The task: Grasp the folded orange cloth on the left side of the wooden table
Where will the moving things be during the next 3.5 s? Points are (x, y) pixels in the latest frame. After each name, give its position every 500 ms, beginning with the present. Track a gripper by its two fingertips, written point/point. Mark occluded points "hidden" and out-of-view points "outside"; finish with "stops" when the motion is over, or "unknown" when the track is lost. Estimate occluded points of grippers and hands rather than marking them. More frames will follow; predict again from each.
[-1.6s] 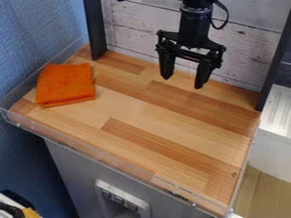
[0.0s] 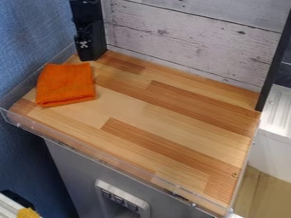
black robot gripper: (90, 47)/(87, 60) (79, 45)/(74, 57) (73, 46)/(69, 58) (73, 52)/(70, 64) (75, 59)/(72, 71) (79, 67)/(76, 79) (78, 76)/(76, 88) (81, 83)/(80, 92)

